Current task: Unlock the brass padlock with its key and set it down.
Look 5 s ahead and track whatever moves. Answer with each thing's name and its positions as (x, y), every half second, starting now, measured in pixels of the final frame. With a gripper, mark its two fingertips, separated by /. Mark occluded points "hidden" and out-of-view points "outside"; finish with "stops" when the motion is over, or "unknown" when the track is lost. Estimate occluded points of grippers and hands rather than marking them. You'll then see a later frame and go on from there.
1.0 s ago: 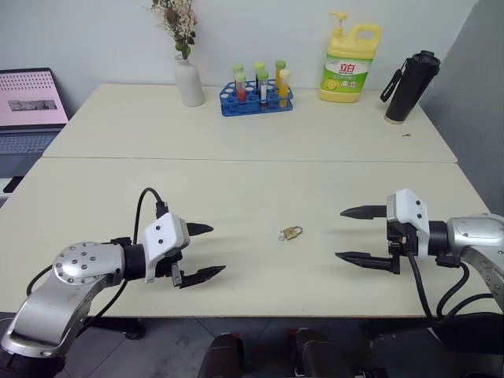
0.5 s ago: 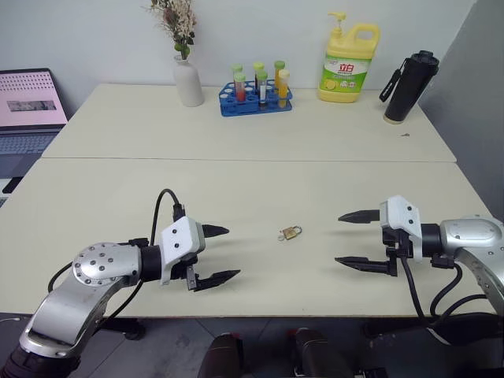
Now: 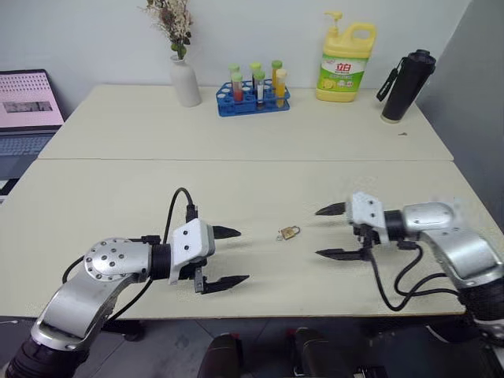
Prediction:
brass padlock: (292, 232) (292, 232) (292, 232) (302, 221) (315, 207) (310, 194) (302, 192) stops
small metal key: (282, 236) (282, 236) (282, 236) (290, 222) (302, 206) (295, 193) (288, 191) stops
left gripper: (242, 234)/(250, 276) (239, 234)/(247, 275) (239, 235)/(246, 276) (250, 217)/(259, 254) (263, 194)/(275, 227) (279, 189)/(291, 220) (283, 182)/(295, 208) (291, 191)/(291, 193) (291, 189)/(291, 192) (292, 188)/(292, 191) (291, 185)/(291, 192)
right gripper: (315, 213)/(315, 252) (284, 214)/(287, 246) (282, 227)/(286, 243) (294, 216)/(295, 227) (307, 200)/(307, 211) (302, 187)/(302, 198) (295, 184)/(295, 197) stops

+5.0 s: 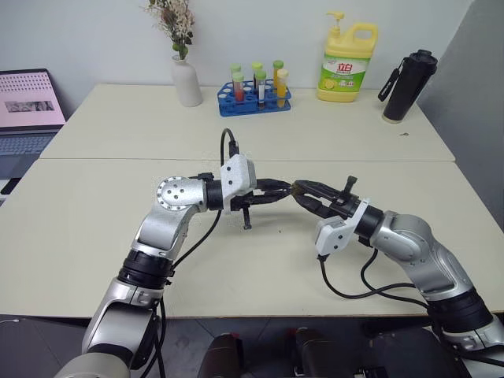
brass padlock: (302, 191) (301, 191) (300, 191) (301, 192) (303, 197) (305, 201) (299, 206) (299, 211) (298, 213) (297, 215) (287, 228)
left gripper: (291, 185)/(291, 192) (294, 185)/(294, 192) (297, 186)/(298, 192) (300, 190)/(301, 194) (300, 194)/(302, 199) (301, 198)/(303, 204) (297, 202)/(299, 209) (298, 208)/(299, 216) (296, 209)/(299, 217) (295, 209)/(297, 217) (285, 221)/(288, 228)
right gripper: (295, 182)/(293, 195) (293, 182)/(292, 197) (292, 182)/(291, 198) (293, 186)/(293, 200) (300, 197)/(299, 205) (306, 207)/(306, 210) (309, 203)/(308, 206) (305, 206)/(304, 209) (307, 216)/(307, 219) (311, 224)/(311, 227) (324, 236)/(321, 253)

